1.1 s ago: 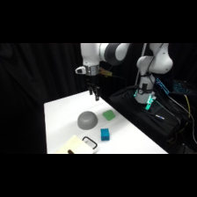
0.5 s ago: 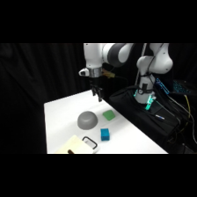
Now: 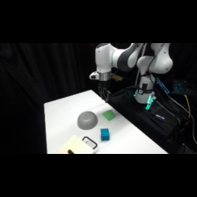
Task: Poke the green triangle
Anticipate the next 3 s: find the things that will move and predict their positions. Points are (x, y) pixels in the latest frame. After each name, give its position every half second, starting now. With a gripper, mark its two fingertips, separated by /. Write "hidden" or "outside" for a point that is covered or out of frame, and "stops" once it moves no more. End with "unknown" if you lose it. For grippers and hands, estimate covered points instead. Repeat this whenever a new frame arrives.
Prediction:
black robot gripper: (103, 98)/(107, 102) (106, 104)/(109, 106) (109, 110)/(110, 111) (109, 113)/(110, 114) (109, 112)/(109, 113) (108, 105)/(109, 106) (105, 99)/(110, 103)

